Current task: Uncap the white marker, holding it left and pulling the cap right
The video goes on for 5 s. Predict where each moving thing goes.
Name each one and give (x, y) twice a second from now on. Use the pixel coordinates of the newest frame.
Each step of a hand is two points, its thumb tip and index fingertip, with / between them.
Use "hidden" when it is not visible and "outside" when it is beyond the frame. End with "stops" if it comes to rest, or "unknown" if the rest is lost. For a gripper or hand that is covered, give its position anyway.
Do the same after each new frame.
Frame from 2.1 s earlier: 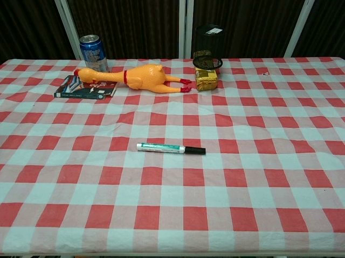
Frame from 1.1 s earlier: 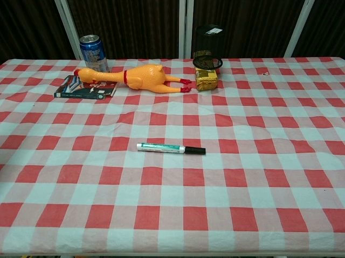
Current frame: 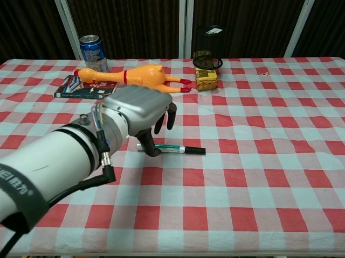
white marker with green label: (164, 148) (164, 148) (164, 148) (164, 148) (163, 147) (164, 146) (172, 136) (184, 116) (193, 97) (194, 90) (192, 92)
black marker cap: (195, 150) (195, 150) (195, 150) (195, 150) (194, 146) (194, 144) (204, 133) (219, 114) (229, 96) (230, 89) (228, 90)
left robot hand: (158, 153)/(169, 127) (151, 151)/(158, 133) (148, 153)/(154, 139) (149, 152)/(152, 141) (149, 153)/(151, 141) (149, 152)/(151, 141) (157, 144)/(159, 132) (168, 123)/(170, 112) (176, 103)/(178, 92) (177, 96)/(179, 85) (175, 98)/(177, 87)
right robot hand: outside outside outside outside outside outside outside (312, 73)/(293, 52) (278, 73)/(262, 41) (248, 85)/(234, 59) (234, 96)/(220, 80)

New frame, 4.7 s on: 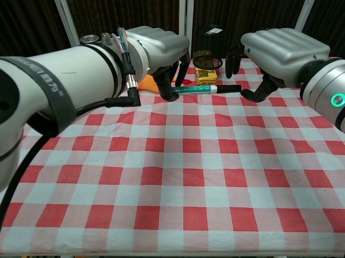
white marker with green label: (192, 90) (191, 93) (191, 93) (191, 93) (192, 92) (188, 91) (176, 94) (166, 98) (163, 99) (156, 104) (156, 128)
black marker cap: (229, 89) (228, 91) (228, 92) (228, 92) (229, 91) (232, 90) (242, 96) (251, 115) (250, 127) (249, 138) (249, 138)
left robot hand: (176, 96)/(177, 85) (175, 99)/(176, 89) (175, 100)/(176, 89) (175, 100)/(177, 88) (176, 99)/(178, 87) (171, 98)/(172, 86) (160, 100)/(161, 89) (150, 104)/(152, 94) (147, 106)/(149, 95) (141, 111)/(142, 100) (140, 133)/(143, 123)
right robot hand: (243, 93)/(229, 76) (228, 98)/(215, 82) (226, 98)/(214, 85) (224, 99)/(214, 87) (225, 98)/(215, 86) (228, 97)/(219, 85) (238, 102)/(229, 90) (248, 121)/(239, 110) (251, 127)/(239, 111) (283, 109)/(267, 79) outside

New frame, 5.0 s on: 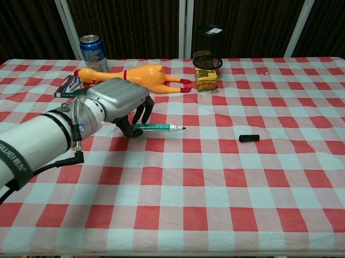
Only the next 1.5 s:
left robot hand: (140, 133)/(143, 123) (137, 139)/(153, 110) outside outside

